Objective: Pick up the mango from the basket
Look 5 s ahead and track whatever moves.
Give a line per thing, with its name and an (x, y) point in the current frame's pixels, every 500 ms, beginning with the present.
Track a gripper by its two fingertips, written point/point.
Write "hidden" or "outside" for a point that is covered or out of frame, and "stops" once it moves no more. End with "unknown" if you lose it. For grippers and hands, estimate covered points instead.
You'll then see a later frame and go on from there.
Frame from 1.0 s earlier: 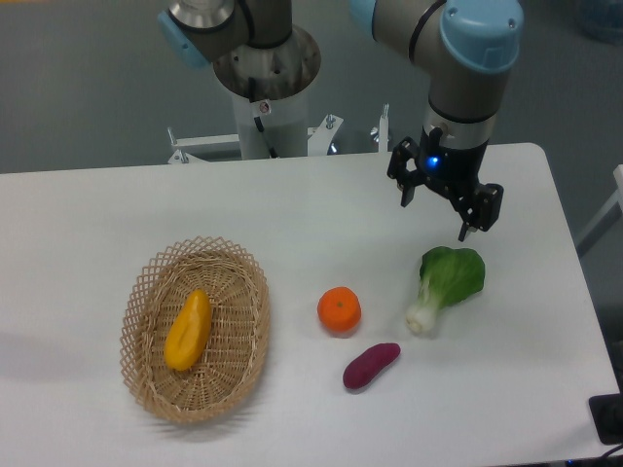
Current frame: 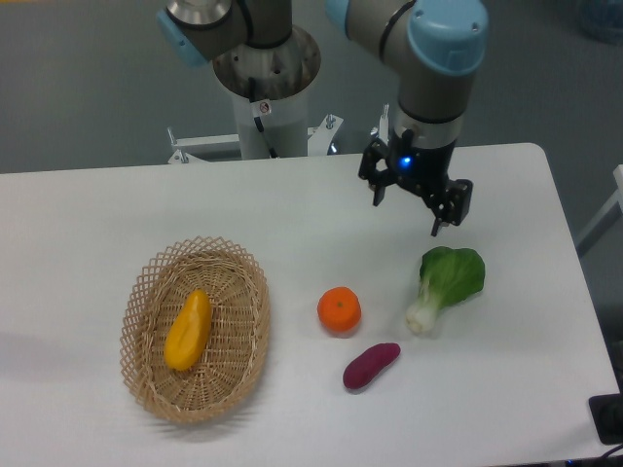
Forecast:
yellow mango: (188, 331) (188, 331) (188, 331) (188, 331) (188, 331) (188, 331) (185, 333) (181, 335) (210, 338) (294, 316) (377, 275)
gripper: (435, 229)/(381, 201) (377, 252)/(322, 233) (304, 291)/(249, 276) (229, 321)/(179, 303) (210, 318)/(161, 301) (213, 323)/(166, 305) (203, 326)/(173, 315) (196, 327)/(177, 321) (224, 329)/(203, 324) (314, 313)/(291, 307) (406, 267)/(384, 257)

